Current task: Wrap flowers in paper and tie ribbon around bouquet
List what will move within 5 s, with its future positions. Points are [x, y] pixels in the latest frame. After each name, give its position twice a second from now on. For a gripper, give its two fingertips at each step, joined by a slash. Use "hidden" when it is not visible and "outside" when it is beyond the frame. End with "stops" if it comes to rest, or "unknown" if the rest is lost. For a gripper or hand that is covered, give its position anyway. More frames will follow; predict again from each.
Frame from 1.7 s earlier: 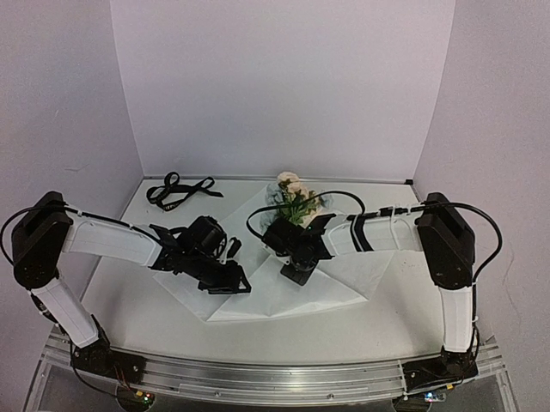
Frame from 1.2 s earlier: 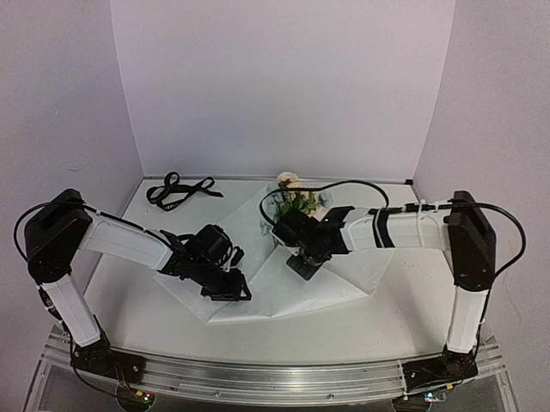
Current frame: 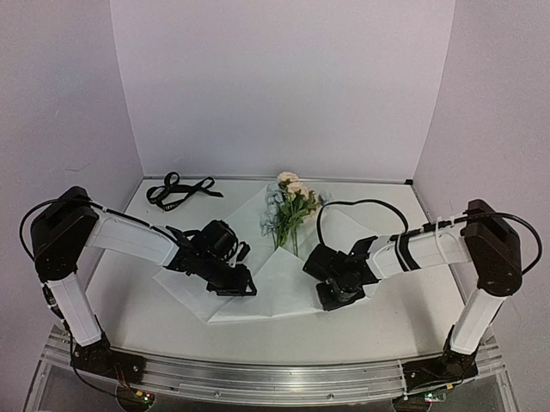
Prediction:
white wrapping paper: [274, 262] [274, 262] [274, 262] [274, 262] [274, 262] [274, 262] [274, 262] [275, 262] [275, 262] [281, 267] [286, 271]
peach and blue flower bunch: [292, 215] [292, 215] [292, 215] [292, 215] [292, 215] [292, 215] [292, 215] [292, 215] [292, 215] [301, 219] [307, 222]
robot's left gripper: [244, 294]/[255, 293] [246, 291]/[257, 291] [266, 292]/[276, 296] [290, 292]/[298, 298] [297, 295]/[305, 300] [299, 296]/[306, 302] [300, 296]/[306, 302] [301, 297]/[307, 302] [302, 297]/[308, 303] [303, 300]/[309, 306] [312, 313]/[316, 321]
robot's right gripper: [332, 299]/[335, 298] [343, 296]/[346, 295] [345, 292]/[356, 292] [359, 302]/[388, 308] [348, 295]/[373, 307] [348, 283]/[363, 295] [348, 276]/[358, 291] [353, 284]/[361, 296] [360, 293]/[364, 297] [368, 307]/[368, 307] [375, 310]/[375, 310]

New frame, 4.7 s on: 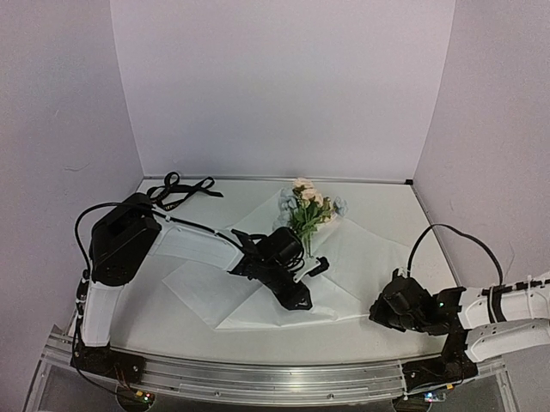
white wrapping paper: [284, 270] [287, 272] [288, 274] [290, 276] [290, 276] [290, 275] [290, 275] [291, 277] [292, 277] [290, 276] [273, 274]
peach and blue flower bunch: [306, 221] [307, 222] [308, 223] [310, 226] [311, 227] stops
robot's left gripper: [305, 302]/[310, 309] [315, 312]/[319, 321] [326, 305]/[328, 315] [329, 310]/[330, 320] [328, 315]/[329, 325] [328, 316]/[329, 326] [316, 295]/[323, 311] [258, 300]/[272, 313] [246, 319]/[259, 328] [256, 321]/[257, 322] [257, 314]/[257, 314]
robot's right gripper: [372, 308]/[372, 308] [375, 309]/[375, 309] [377, 310]/[377, 310] [378, 311]/[378, 311] [377, 310]/[377, 310] [371, 304]/[371, 304] [378, 306]/[378, 306] [383, 305]/[383, 305] [385, 304]/[385, 304] [380, 305]/[380, 305] [346, 301]/[346, 301]

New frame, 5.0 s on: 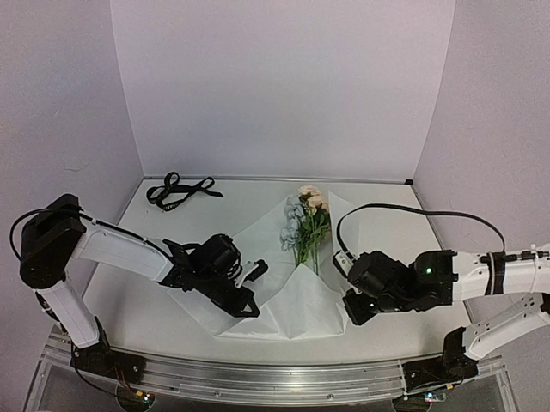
white wrapping paper: [273, 274] [270, 276] [270, 276] [269, 275] [268, 274] [268, 274] [268, 274] [268, 274] [268, 274] [265, 275] [262, 275]
robot's left gripper: [257, 314]/[257, 314] [255, 313]/[255, 313] [254, 312]/[254, 312] [254, 309]/[254, 309] [248, 305]/[251, 306] [262, 262]/[280, 268] [285, 271]/[297, 276] [292, 274]/[299, 276] [292, 272]/[304, 276] [298, 274]/[298, 274] [283, 285]/[283, 285]
robot's right gripper: [346, 301]/[346, 301] [309, 313]/[310, 312] [304, 315]/[318, 311] [314, 317]/[320, 316] [308, 328]/[315, 327] [306, 328]/[313, 327] [314, 329]/[321, 328] [316, 328]/[322, 328] [320, 329]/[322, 329] [320, 327]/[325, 328] [316, 323]/[320, 324]

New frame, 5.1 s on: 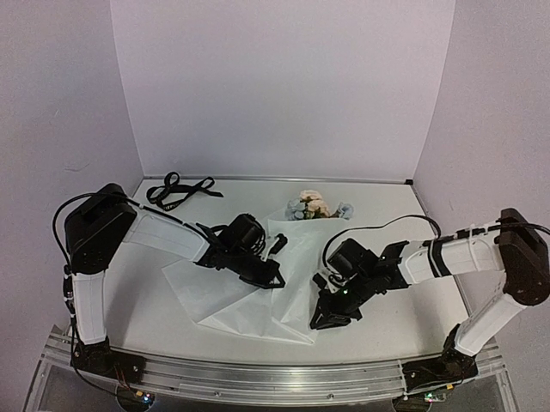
robot's left gripper: [283, 285]/[283, 285] [278, 282]/[278, 282] [258, 270]/[271, 272] [285, 304]/[287, 306] [280, 317]/[280, 317] [279, 316]/[279, 316] [279, 316]/[279, 316] [275, 302]/[280, 304] [237, 294]/[243, 294] [201, 317]/[209, 315] [226, 317]/[233, 315]
robot's right gripper: [312, 326]/[316, 326] [305, 327]/[306, 328] [304, 327]/[306, 328] [306, 329]/[310, 330] [307, 311]/[314, 314] [312, 276]/[318, 281] [322, 248]/[328, 255] [317, 254]/[323, 260] [283, 308]/[288, 310] [271, 317]/[276, 319] [267, 318]/[272, 320]

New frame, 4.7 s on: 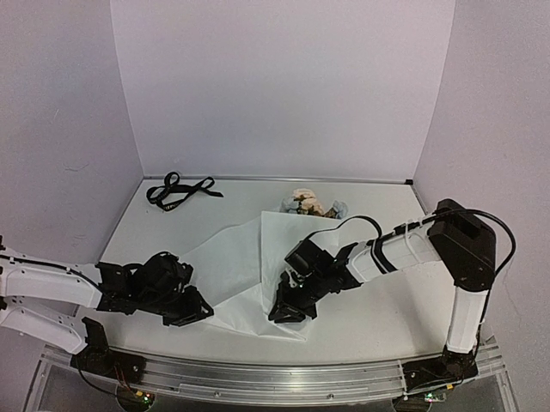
white wrapping paper: [257, 274] [256, 273] [255, 272] [255, 272] [255, 272] [257, 271] [266, 268] [275, 265] [282, 264] [285, 264] [286, 264]
robot's left gripper: [205, 315]/[212, 313] [227, 320]/[233, 318] [199, 318]/[207, 315] [172, 310]/[181, 304] [179, 317]/[187, 309] [185, 312]/[187, 310] [193, 294]/[193, 294] [217, 279]/[217, 279] [254, 288]/[254, 288] [261, 289]/[261, 289] [283, 292]/[283, 292]
robot's right gripper: [270, 318]/[275, 320] [266, 317]/[271, 319] [263, 316]/[268, 318] [263, 316]/[267, 318] [262, 316]/[266, 318] [255, 313]/[259, 315] [252, 314]/[256, 315] [251, 313]/[255, 315] [250, 313]/[254, 315] [262, 314]/[269, 316] [297, 318]/[303, 320]

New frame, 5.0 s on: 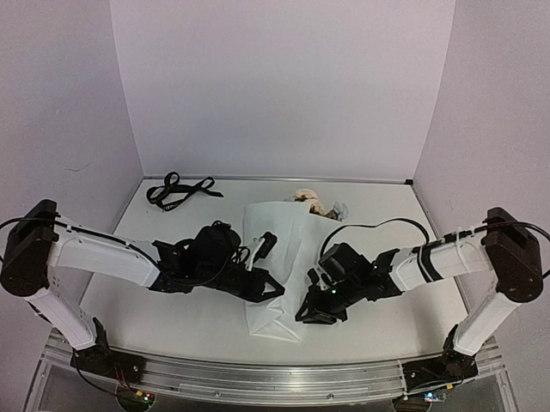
robot's left gripper: [283, 292]/[283, 292] [296, 299]/[296, 299] [298, 303]/[298, 303] [298, 305]/[298, 305] [288, 293]/[300, 297] [267, 309]/[271, 311] [267, 323]/[269, 324] [265, 320]/[268, 322] [263, 323]/[265, 324] [263, 328]/[265, 328] [264, 328]/[265, 329]
robot's right gripper: [297, 318]/[303, 320] [316, 298]/[333, 302] [310, 266]/[326, 274] [312, 266]/[317, 269] [314, 268]/[314, 268] [314, 267]/[314, 267] [322, 271]/[322, 271] [318, 258]/[318, 258] [320, 261]/[320, 261] [317, 262]/[330, 266] [291, 291]/[297, 292]

